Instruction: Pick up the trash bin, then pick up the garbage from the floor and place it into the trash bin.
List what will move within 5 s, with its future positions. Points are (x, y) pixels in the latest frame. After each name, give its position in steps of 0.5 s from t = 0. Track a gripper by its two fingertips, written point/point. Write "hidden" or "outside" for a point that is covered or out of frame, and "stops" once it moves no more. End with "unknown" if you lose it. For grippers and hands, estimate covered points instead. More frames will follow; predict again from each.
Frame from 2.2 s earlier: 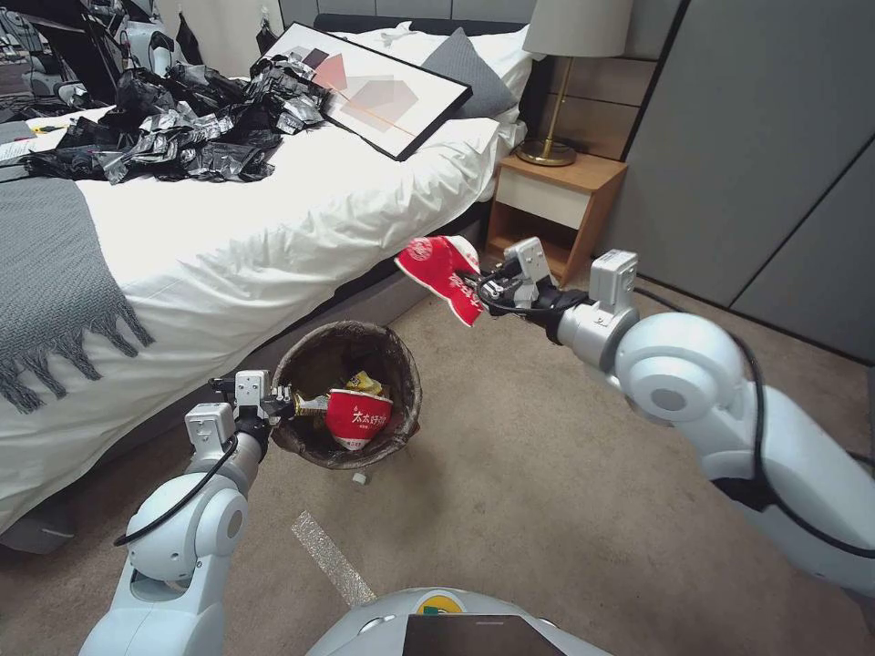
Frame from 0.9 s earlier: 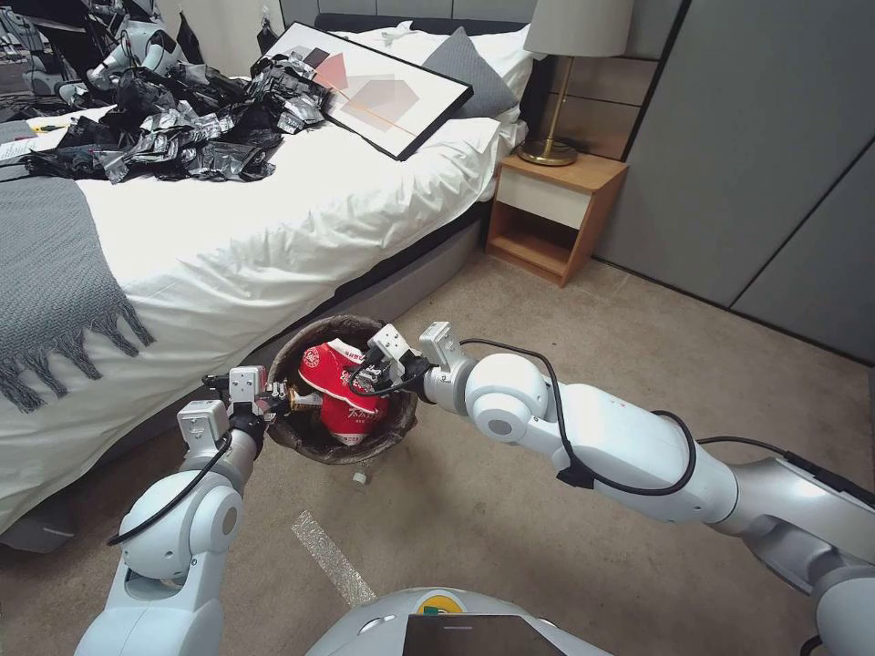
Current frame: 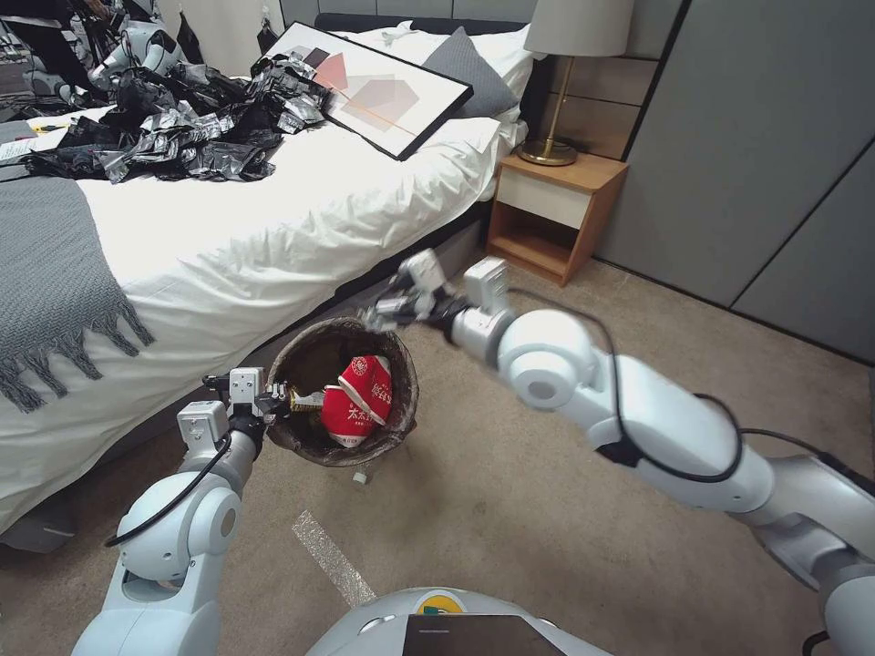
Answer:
clear plastic bottle with green label: (375, 458) (375, 458) (375, 458) (381, 455) (403, 448) (456, 448) (509, 458) stops
robot's right gripper: (412, 252)/(360, 279) (674, 226)/(601, 230) (667, 359)/(602, 351) (663, 340)/(598, 334) (650, 343)/(587, 338) (649, 343)/(586, 338) (649, 344)/(586, 338) (589, 371)/(541, 357) (547, 403)/(510, 381) (555, 427)/(519, 402) (555, 451)/(520, 426)

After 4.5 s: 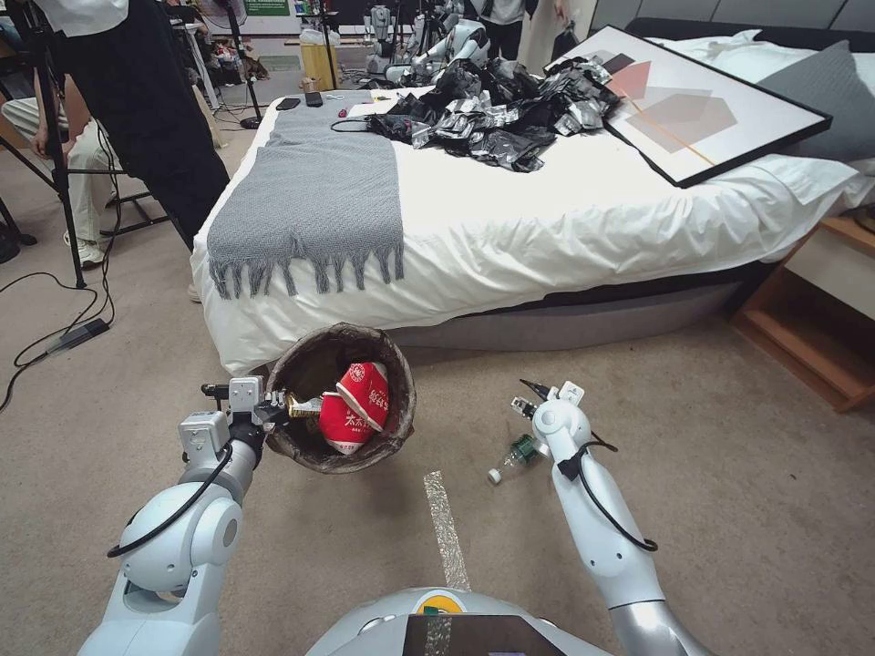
clear plastic bottle with green label: (515, 459) (515, 459) (516, 463) (517, 469) (521, 435) (501, 359) (424, 342) (355, 379) (354, 395) (372, 397) (375, 390)
robot's right gripper: (555, 427)/(519, 402) (555, 451)/(520, 426) (547, 470)/(515, 446) (535, 458)/(521, 448) (536, 440)/(526, 433) (530, 319)/(517, 316) (401, 297)/(386, 303) (332, 354)/(318, 362) (341, 353)/(321, 363) (352, 314)/(302, 334) (406, 236)/(348, 252)

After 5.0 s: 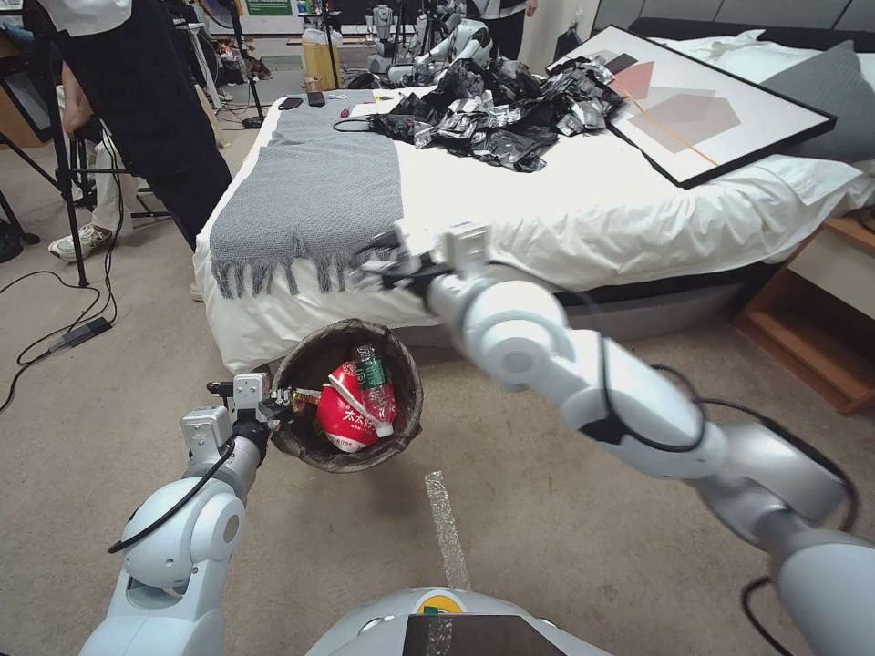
robot's right gripper: (406, 236)/(348, 252) (638, 200)/(567, 208) (699, 296)/(623, 292) (680, 310)/(609, 306) (659, 319)/(593, 314) (663, 322)/(596, 315) (662, 324)/(596, 317) (656, 329)/(591, 323) (656, 329)/(590, 323) (654, 332)/(589, 326) (650, 334)/(586, 328)

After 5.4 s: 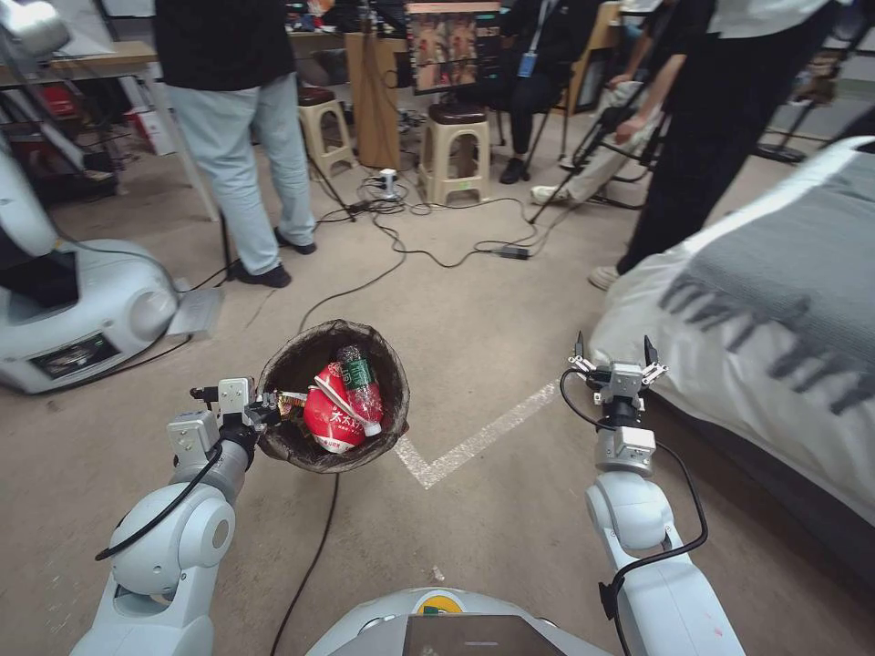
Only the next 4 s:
trash bin with dark liner: (334, 396) (334, 396) (334, 396) (335, 409) (336, 422) (334, 433) (327, 442) (321, 451) (319, 452)
crushed red paper cup: (350, 394) (349, 395) (349, 394) (351, 407) (353, 421) (352, 431) (345, 437) (339, 443) (338, 445)
red paper cup with white lettering: (336, 420) (335, 420) (335, 420) (337, 432) (339, 445) (338, 454) (333, 458) (328, 461) (327, 463)
clear plastic bottle with green label: (360, 390) (360, 391) (360, 390) (361, 402) (363, 414) (361, 423) (354, 427) (347, 431) (344, 433)
robot's left gripper: (275, 377)/(276, 377) (275, 377)/(275, 377) (275, 376)/(275, 376) (280, 377)/(280, 377) (285, 398)/(285, 398) (284, 429)/(284, 429) (281, 448)/(281, 448) (266, 449)/(284, 445) (221, 357)/(279, 351)

